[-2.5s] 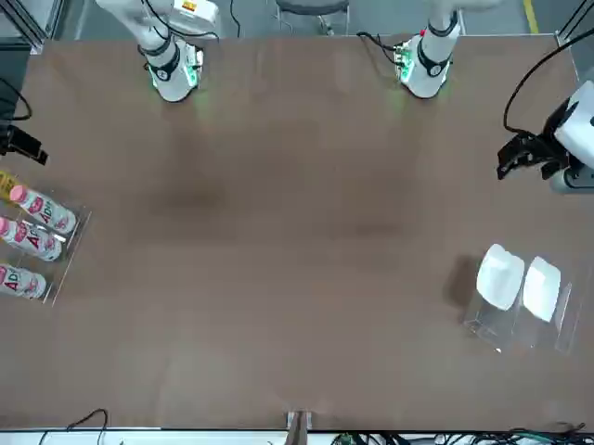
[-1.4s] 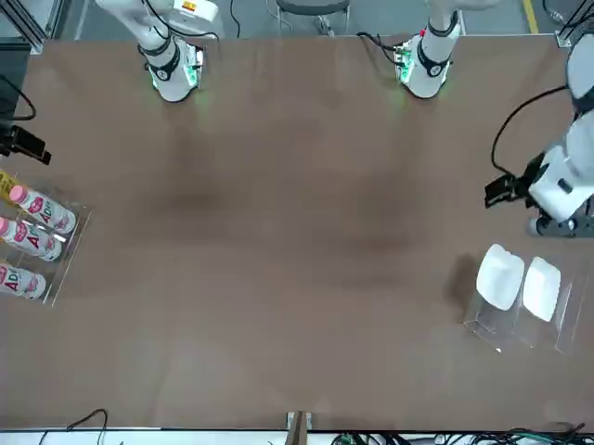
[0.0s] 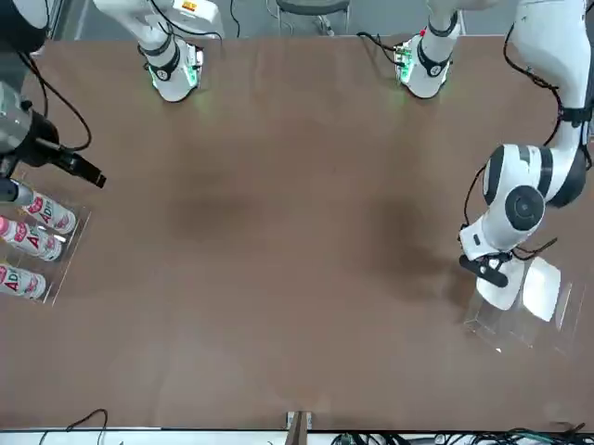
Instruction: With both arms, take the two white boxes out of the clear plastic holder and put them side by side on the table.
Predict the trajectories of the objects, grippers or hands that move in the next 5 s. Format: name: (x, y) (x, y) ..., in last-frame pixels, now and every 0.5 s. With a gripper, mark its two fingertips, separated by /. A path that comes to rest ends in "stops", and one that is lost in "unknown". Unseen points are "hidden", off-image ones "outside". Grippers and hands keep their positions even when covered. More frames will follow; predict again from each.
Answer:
white box: (500, 276) (500, 276) (500, 276) (501, 281) (490, 289) (451, 282) (397, 262) (344, 243) (296, 223) (279, 213) (273, 215)
left gripper: (101, 186)/(105, 178) (115, 204)/(120, 196) (138, 206)/(143, 198) (143, 205)/(148, 197) (146, 204)/(150, 197) (146, 205)/(150, 197) (146, 208)/(151, 200) (146, 211)/(151, 203) (146, 214)/(151, 206) (145, 215)/(149, 208) (154, 213)/(158, 205)
right gripper: (484, 267)/(506, 257) (487, 273)/(510, 262) (491, 273)/(510, 266) (495, 275)/(509, 271) (484, 281)/(498, 277) (444, 276)/(458, 272) (390, 254)/(403, 250) (336, 232)/(349, 228) (288, 210)/(301, 206) (272, 196)/(285, 193) (264, 196)/(282, 192)

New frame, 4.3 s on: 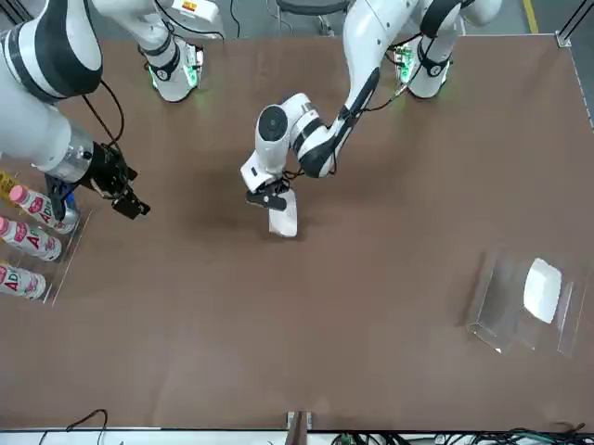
left gripper: (145, 215)/(149, 208) (145, 215)/(149, 208) (167, 210)/(172, 202) (213, 199)/(217, 191) (243, 188)/(247, 178) (253, 197)/(257, 187) (261, 200)/(265, 190) (268, 200)/(272, 190) (272, 199)/(276, 190) stops
right gripper: (275, 196)/(287, 192) (268, 197)/(281, 194) (258, 196)/(283, 189) (306, 230)/(315, 218) (379, 235)/(383, 223) (438, 229)/(443, 218) (495, 253)/(511, 245) (527, 273)/(549, 267) (537, 282)/(559, 279) (541, 285)/(559, 285) (544, 289)/(558, 290)

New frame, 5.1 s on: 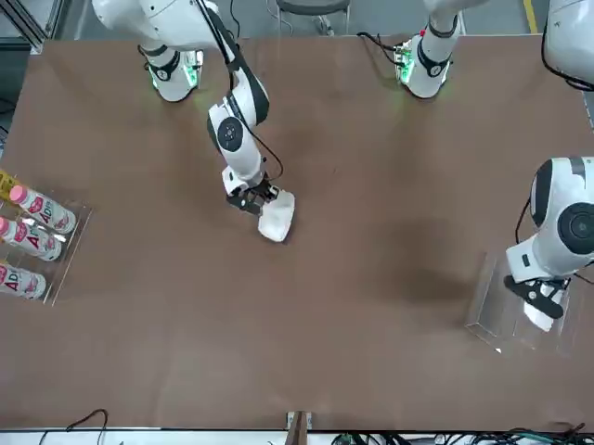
white box: (277, 216) (271, 230) (261, 248) (243, 266) (231, 280) (228, 292) (226, 301) (228, 306) (228, 310) (229, 313) (230, 315)
white box: (544, 300) (499, 288) (435, 266) (368, 237) (315, 220) (309, 220) (308, 223) (310, 227) (310, 227) (301, 227) (291, 225)
left gripper: (274, 199)/(278, 192) (266, 214)/(271, 207) (256, 232)/(261, 225) (238, 250)/(251, 244) (226, 262)/(241, 258) (226, 275)/(237, 271) (226, 285)/(236, 282) (228, 291)/(237, 287) (229, 294)/(238, 291) (230, 298)/(238, 294) (231, 300)/(239, 296)
right gripper: (543, 289)/(557, 290) (495, 281)/(509, 282) (429, 261)/(443, 262) (362, 226)/(375, 226) (309, 205)/(321, 203) (304, 205)/(316, 203) (303, 207)/(315, 205) (304, 211)/(316, 209) (304, 211)/(316, 210) (296, 211)/(308, 210) (288, 210)/(300, 208)

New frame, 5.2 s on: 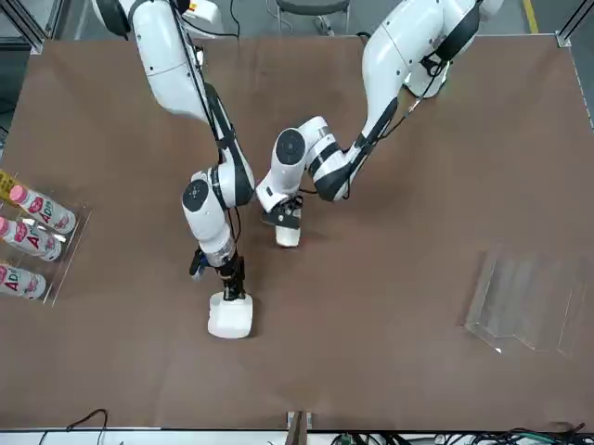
left gripper: (231, 300)/(239, 297) (232, 303)/(239, 299) (232, 305)/(241, 287) (232, 307)/(244, 275) (255, 281)/(262, 255) (270, 258)/(275, 241) (275, 239)/(279, 228) (279, 229)/(281, 218) (283, 227)/(285, 216) (285, 225)/(287, 214) (286, 222)/(288, 212)
right gripper: (286, 209)/(298, 208) (283, 211)/(309, 213) (321, 232)/(336, 227) (360, 252)/(364, 240) (412, 251)/(410, 239) (460, 237)/(458, 224) (489, 219)/(488, 204) (492, 215)/(491, 199) (489, 214)/(488, 198) stops

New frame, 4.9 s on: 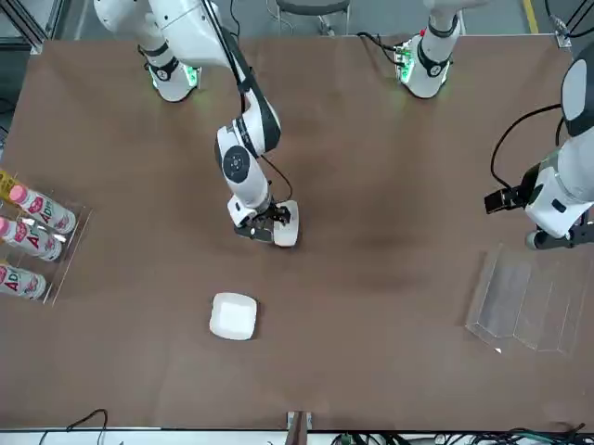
white box: (286, 223) (286, 223) (286, 223) (286, 223) (286, 224) (287, 224) (285, 229) (280, 243) (232, 275) (160, 298) (156, 306)
left gripper: (287, 222)/(288, 212) (285, 222)/(287, 210) (286, 223)/(288, 209) (285, 221)/(287, 210) (284, 221)/(286, 211) (283, 221)/(286, 212) (278, 223)/(282, 215) (271, 235)/(276, 228) (220, 268)/(228, 261) (147, 286)/(159, 281) (148, 292)/(157, 289)
right gripper: (487, 212)/(485, 197) (488, 212)/(486, 197) (492, 204)/(492, 187) (495, 202)/(495, 185) (500, 197)/(500, 178) (505, 190)/(506, 170) (505, 182)/(505, 159) (502, 184)/(503, 163) stops

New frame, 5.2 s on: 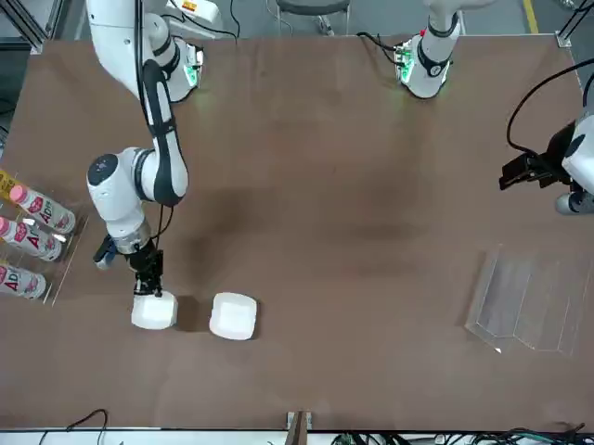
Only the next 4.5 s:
white box: (154, 310) (169, 311) (175, 312) (179, 313) stops
left gripper: (148, 295)/(157, 292) (163, 298)/(172, 295) (172, 299)/(179, 296) (175, 299)/(183, 296) (178, 301)/(185, 296) (179, 305)/(186, 293) (175, 313)/(189, 286) (175, 312)/(190, 284) (175, 310)/(190, 279) (171, 309)/(187, 276)
right gripper: (501, 189)/(503, 168) (500, 190)/(503, 168) (501, 190)/(504, 169) (504, 191)/(506, 170) (505, 191)/(508, 170) (507, 191)/(510, 169) (510, 187)/(513, 165) (515, 170)/(518, 147) (518, 157)/(521, 133) (517, 162)/(520, 138)

